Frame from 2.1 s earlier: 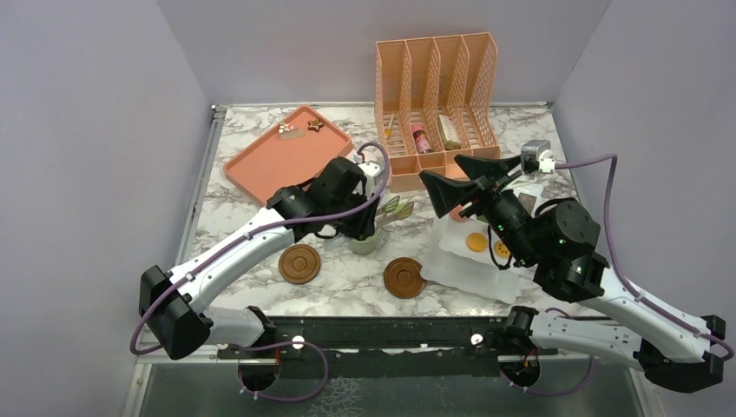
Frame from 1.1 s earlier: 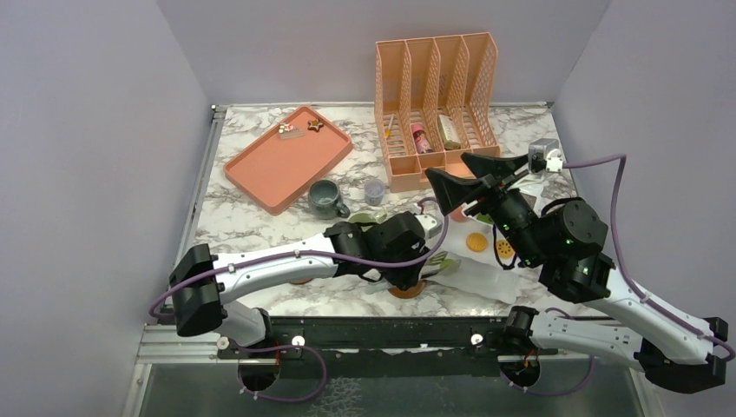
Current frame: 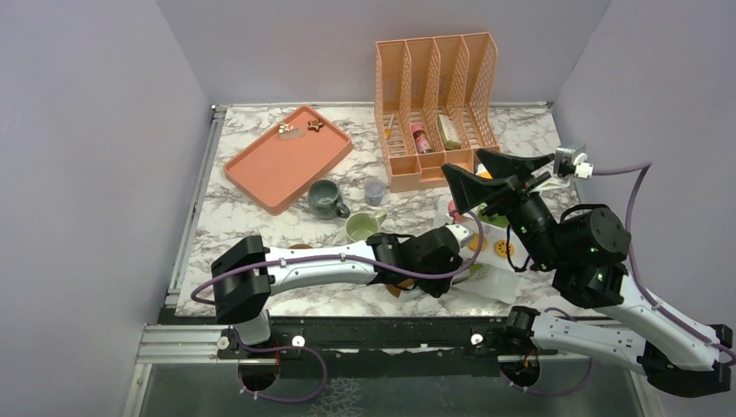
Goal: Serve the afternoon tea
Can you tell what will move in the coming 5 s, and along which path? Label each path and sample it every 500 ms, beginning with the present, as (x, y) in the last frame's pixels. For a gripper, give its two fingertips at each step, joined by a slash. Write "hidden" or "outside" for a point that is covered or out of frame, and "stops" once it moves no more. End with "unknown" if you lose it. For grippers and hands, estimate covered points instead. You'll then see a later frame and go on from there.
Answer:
metal tongs: (443, 281) (444, 281) (432, 277) (402, 254) (362, 204) (319, 154) (299, 131) stops
robot's left gripper: (437, 280)/(447, 288) (438, 279)/(450, 289) (431, 276)/(442, 285) (404, 265)/(416, 273) (366, 215)/(379, 220) (317, 155)/(330, 157) (296, 142)/(307, 143) stops
robot's right gripper: (444, 163)/(476, 148) (442, 164)/(474, 149) (436, 165)/(468, 150) (433, 164)/(466, 149) (436, 164)/(468, 149) (432, 169)/(463, 153) (425, 175)/(454, 158) stops

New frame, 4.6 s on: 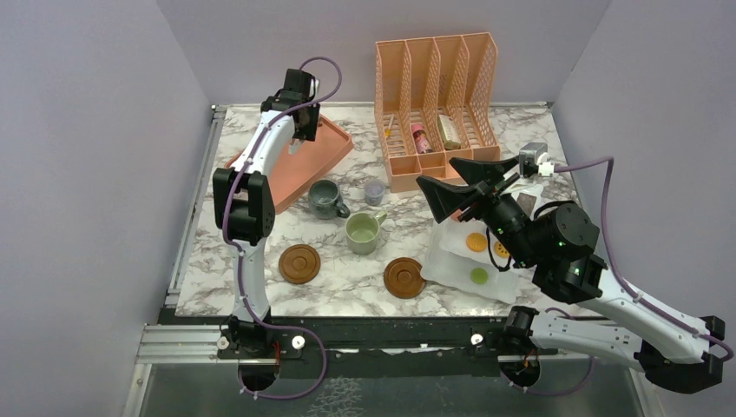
metal tongs: (304, 128) (303, 132) (303, 136) (302, 139) (305, 145) (307, 150) (308, 154) (307, 154) (306, 150) (306, 146) (304, 141)
robot's left gripper: (295, 136)/(307, 138) (296, 138)/(307, 140) (296, 145)/(306, 146) (294, 151)/(305, 152) (299, 150)/(309, 151) (298, 155)/(309, 156) (298, 162)/(311, 163) (296, 160)/(310, 161) (293, 155)/(307, 157) (295, 152)/(309, 153) (297, 151)/(309, 152)

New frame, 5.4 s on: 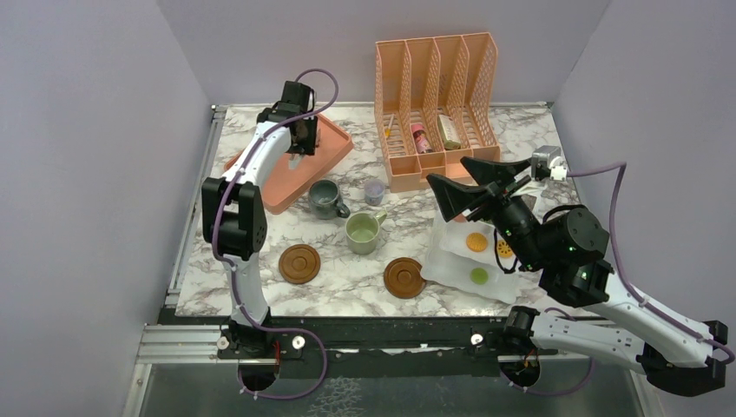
metal tongs: (304, 141) (304, 142) (316, 147) (363, 184) (394, 219) (405, 244) (414, 256) (425, 270) (429, 275) (427, 273) (421, 265)
brown star cookie: hidden (315, 124) (332, 128) (388, 165) (423, 205) (435, 235) (441, 244) (456, 262) (459, 266) stops
robot's left gripper: (295, 152)/(307, 153) (293, 150)/(305, 151) (312, 152)/(325, 153) (366, 185)/(378, 190) (385, 221)/(397, 227) (401, 249)/(412, 256) (412, 259)/(423, 267) (416, 267)/(427, 275) (420, 273)/(431, 282) (419, 273)/(432, 283) (414, 263)/(425, 271)

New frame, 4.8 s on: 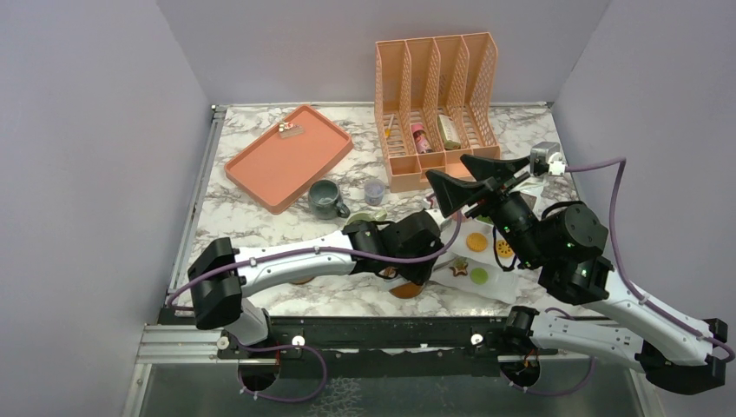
metal tongs: (422, 267) (420, 261) (423, 257) (424, 255) (411, 240) (372, 204) (335, 154) (303, 145) (277, 138) (280, 139) (292, 141)
robot's left gripper: (416, 267)/(429, 276) (411, 264)/(422, 271) (416, 262)/(425, 268) (421, 259)/(429, 265) (406, 251)/(414, 257) (372, 209)/(381, 213) (331, 156)/(344, 158) (285, 150)/(299, 150) (269, 151)/(283, 151) (270, 151)/(283, 150) (281, 148)/(294, 148)

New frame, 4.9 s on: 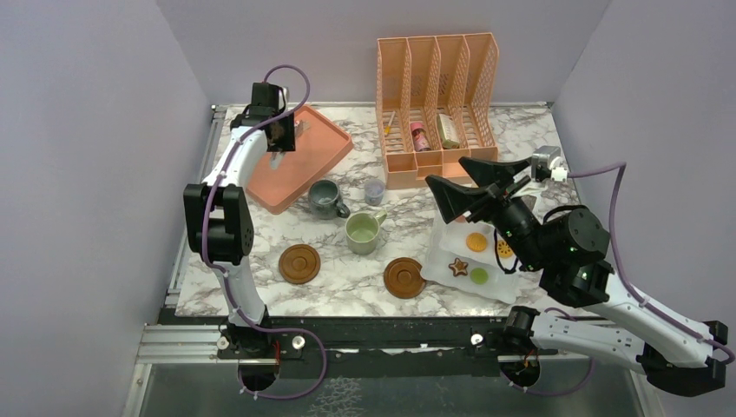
metal tongs: (287, 139) (309, 145) (304, 142) (301, 140) (301, 139) (301, 138) (311, 138) (352, 168) (374, 202) (396, 235) (415, 258)
small cake slice: (294, 127) (312, 122) (311, 122) (311, 122) (310, 122) (310, 120) (325, 116) (372, 147) (396, 185) (420, 223) hidden
robot's left gripper: (278, 148)/(291, 148) (300, 150)/(313, 150) (288, 146)/(302, 146) (290, 147)/(304, 147) (292, 149)/(304, 150) (291, 147)/(302, 147) (301, 142)/(313, 143) (351, 173)/(362, 177) (380, 219)/(391, 224) (397, 248)/(408, 254) (409, 263)/(419, 270)
robot's right gripper: (428, 175)/(458, 157) (426, 175)/(457, 157) (427, 175)/(457, 157) (430, 174)/(461, 156) (435, 173)/(466, 155) (433, 175)/(464, 157) (444, 173)/(475, 157) stops

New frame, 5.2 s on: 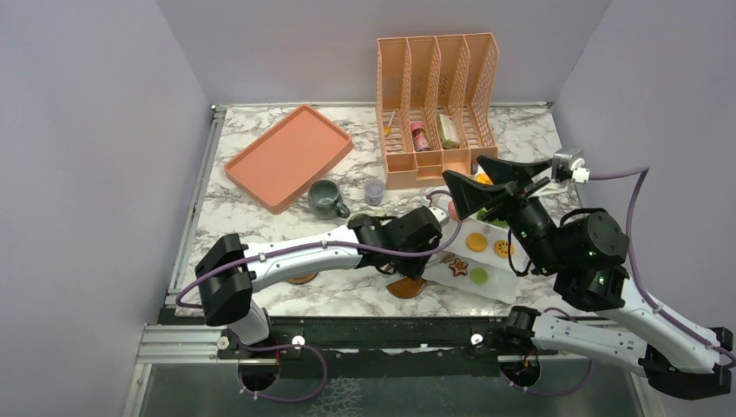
metal tongs: (420, 259) (423, 262) (423, 262) (413, 257) (397, 239) (351, 190) (289, 149) (265, 148) (269, 161) (271, 169) (274, 170)
robot's left gripper: (411, 265)/(421, 272) (412, 262)/(425, 271) (412, 261)/(424, 270) (408, 259)/(421, 267) (395, 249)/(407, 256) (356, 190)/(369, 194) (282, 143)/(295, 144) (268, 155)/(279, 157) (267, 167)/(278, 169) (264, 173)/(280, 175) (254, 156)/(277, 157)
robot's right gripper: (445, 170)/(476, 155) (446, 170)/(477, 155) (446, 171)/(477, 156) (443, 172)/(475, 157) (440, 173)/(471, 159) (434, 176)/(465, 161) (425, 180)/(455, 164) (425, 183)/(454, 165) stops

